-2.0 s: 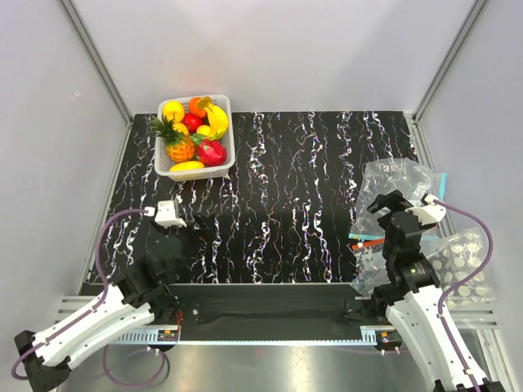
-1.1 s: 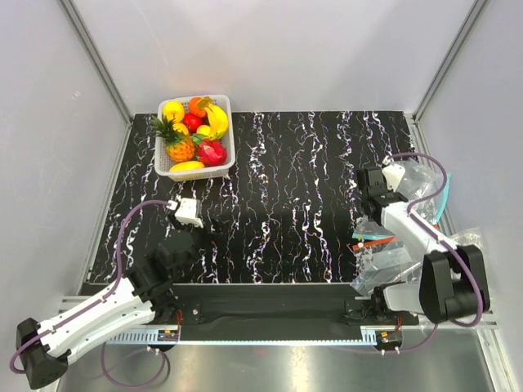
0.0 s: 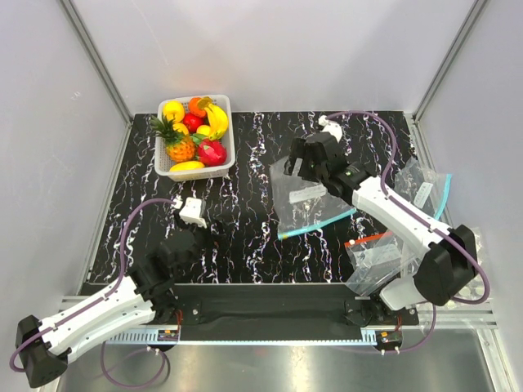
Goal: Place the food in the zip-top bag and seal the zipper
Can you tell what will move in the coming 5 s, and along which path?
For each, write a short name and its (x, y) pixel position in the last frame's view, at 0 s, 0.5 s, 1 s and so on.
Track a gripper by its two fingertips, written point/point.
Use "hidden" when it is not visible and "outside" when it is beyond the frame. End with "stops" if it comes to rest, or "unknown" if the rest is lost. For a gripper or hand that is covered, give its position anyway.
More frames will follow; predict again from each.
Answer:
clear zip-top bag with blue zipper: (306, 196) (304, 195) (304, 194) (304, 194) (304, 194) (304, 194) (302, 191) (300, 190) (298, 191) (289, 200) (296, 211)
robot's left gripper: (206, 217)/(233, 223) (208, 217)/(235, 223) (235, 219)/(261, 231) (271, 208)/(295, 222) (271, 210)/(296, 224) (267, 212)/(291, 227) (267, 211)/(291, 225) (267, 211)/(291, 225) (268, 212)/(292, 228) (277, 218)/(298, 236) (289, 207)/(310, 223)
robot's right gripper: (288, 165)/(314, 170) (317, 189)/(340, 190) (349, 215)/(361, 220) (345, 213)/(359, 223) (341, 207)/(350, 218) (337, 205)/(344, 213) (339, 199)/(342, 203) (336, 196)/(340, 201) (336, 196)/(336, 196) (327, 191)/(327, 191) (333, 200)/(333, 200)

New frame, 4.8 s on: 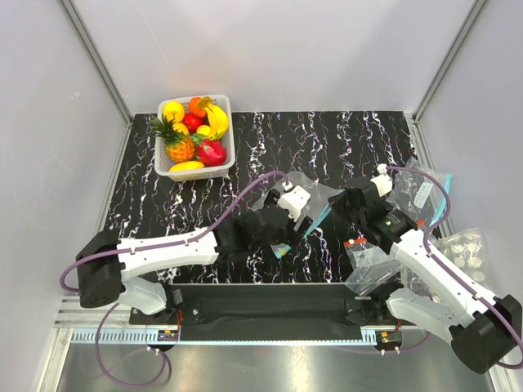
clear zip-top bag with blue zipper: (293, 209) (302, 214) (305, 215) (308, 212) (305, 204) (308, 203) (310, 203) (314, 200) (318, 201) (321, 204) (321, 206)
robot's left gripper: (284, 210)/(304, 227) (298, 208)/(316, 224) (309, 211)/(326, 226) (318, 221)/(323, 226) (312, 217)/(312, 217) (310, 210)/(310, 210) (308, 206)/(308, 206) (303, 196)/(303, 196) (292, 204)/(292, 204) (284, 202)/(300, 207) (293, 198)/(308, 202)
robot's right gripper: (331, 199)/(331, 199) (335, 200)/(335, 200) (336, 199)/(336, 199) (337, 196)/(337, 196) (332, 191)/(346, 202) (325, 205)/(336, 210) (322, 208)/(325, 209) (350, 186)/(350, 186) (335, 202)/(335, 202) (324, 197)/(324, 197) (318, 196)/(318, 196)

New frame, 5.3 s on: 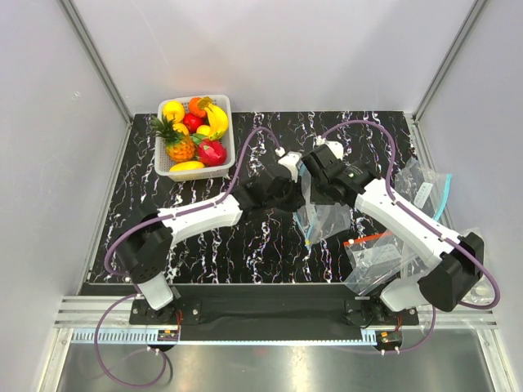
clear zip-top bag with blue zipper: (321, 207) (320, 206) (320, 206) (322, 206) (320, 203) (314, 198) (311, 194) (311, 192) (314, 188) (319, 187) (318, 185)
toy pineapple: (176, 142) (176, 142) (176, 142) (176, 142) (176, 142) (176, 142) (176, 142) (176, 142) (176, 133) (182, 130) (226, 149)
robot's left gripper: (301, 200)/(304, 201) (293, 197)/(293, 197) (284, 196)/(299, 199) (277, 189)/(300, 195) (229, 183)/(253, 181) (164, 162)/(189, 149) (160, 147)/(183, 134) (164, 135)/(173, 130) (165, 130)/(170, 127) (163, 123)/(169, 120) (220, 144)/(225, 142)
robot's right gripper: (319, 198)/(319, 198) (336, 202)/(336, 202) (337, 201)/(337, 201) (326, 194)/(326, 194) (323, 191)/(323, 191) (316, 188)/(316, 188) (314, 187)/(314, 187) (314, 185)/(314, 185) (319, 179)/(319, 179) (319, 177)/(319, 177) (315, 178)/(315, 178)

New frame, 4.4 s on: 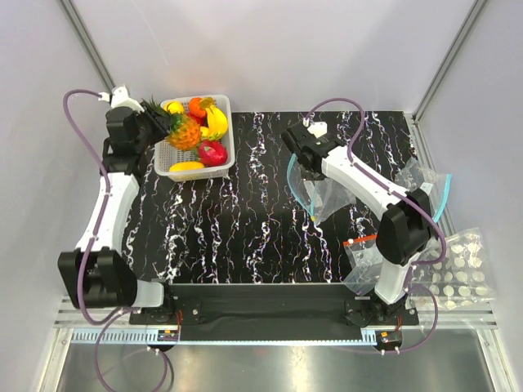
clear zip-top bag with blue zipper: (320, 187) (319, 185) (318, 184) (320, 186) (326, 190) (329, 193) (327, 197) (326, 201) (323, 204) (330, 203) (326, 207)
toy pineapple: (176, 127) (220, 146) (259, 162) (275, 161) (282, 174) (287, 180) (290, 184) (292, 187) (290, 189) (303, 200) (298, 202)
robot's left gripper: (162, 121)/(168, 119) (212, 139)/(216, 137) (243, 158)/(246, 156) (258, 157)/(260, 155) (266, 170)/(268, 167) (272, 175)/(276, 173) (276, 175)/(282, 174) (282, 180)/(288, 180) (282, 178)/(287, 177) (295, 188)/(299, 188) (289, 184)/(293, 183)
robot's right gripper: (319, 177)/(319, 177) (316, 178)/(316, 178) (314, 175)/(314, 175) (316, 176)/(316, 176) (315, 177)/(315, 177) (314, 177)/(314, 177) (312, 185)/(312, 185) (310, 185)/(310, 185) (309, 188)/(309, 188) (306, 185)/(306, 185) (305, 187)/(305, 187)

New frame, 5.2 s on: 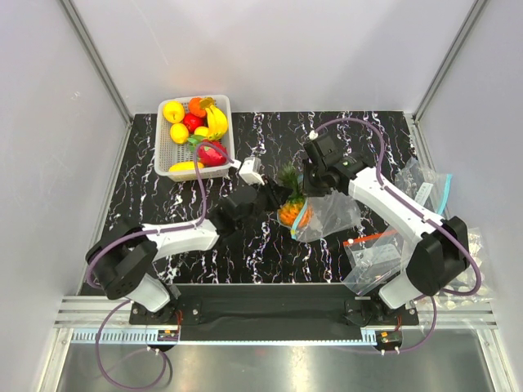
clear zip-top bag with blue zipper: (322, 211) (327, 217) (330, 220) (333, 218) (335, 219) (334, 222) (344, 232) stops
toy pineapple: (293, 203) (298, 207) (300, 210) (301, 210) (304, 212) (309, 216) (324, 230) (328, 234) (328, 234) (323, 233) (321, 233)
robot's left gripper: (287, 189)/(291, 189) (289, 195)/(292, 194) (291, 197)/(293, 196) (293, 196)/(294, 196) (295, 198)/(295, 198) (298, 204)/(298, 204) (309, 221)/(309, 221) (306, 226)/(314, 226) (304, 231)/(310, 231) (290, 239)/(302, 238) (297, 242)/(304, 241)
robot's right gripper: (304, 194)/(305, 194) (294, 203)/(318, 205) (297, 195)/(326, 196) (341, 176)/(367, 189) (368, 187)/(388, 208) (357, 197)/(373, 218) (354, 195)/(369, 215) stops

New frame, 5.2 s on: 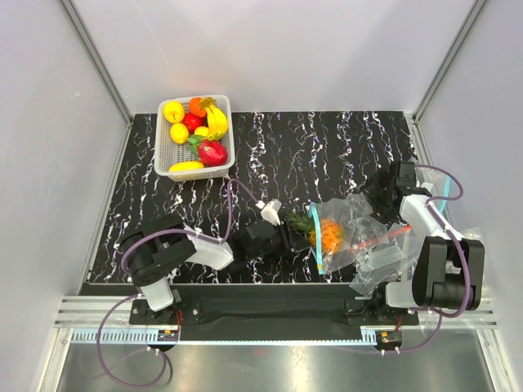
clear zip-top bag with blue zipper: (347, 233) (347, 233) (347, 233) (348, 233) (349, 233) (347, 233) (344, 233) (343, 236) (343, 237) (338, 234) (304, 204)
toy pineapple: (321, 233) (321, 233) (321, 233) (323, 233) (324, 233) (323, 232) (321, 231) (319, 230) (318, 230) (315, 226) (302, 198)
clear zip-top bag with red zipper: (385, 257) (385, 257) (385, 257) (385, 257) (385, 257) (384, 257) (384, 258) (383, 258) (383, 258) (380, 257) (353, 247)
robot's left gripper: (305, 244)/(311, 243) (308, 244)/(313, 242) (304, 245)/(309, 244) (308, 244)/(313, 243) (311, 245)/(314, 245) (311, 245)/(311, 245) (304, 242)/(304, 242) (303, 241)/(303, 241) (303, 240)/(303, 240) (301, 239)/(301, 239) (292, 203)/(292, 203)
robot's right gripper: (355, 193)/(371, 213) (355, 192)/(372, 213) (355, 192)/(372, 213) (355, 193)/(372, 213) (356, 192)/(373, 213) (358, 192)/(377, 211) (327, 172)/(356, 179) (308, 208)/(334, 205) (311, 213)/(328, 210) (320, 213)/(320, 213) (316, 189)/(316, 189)

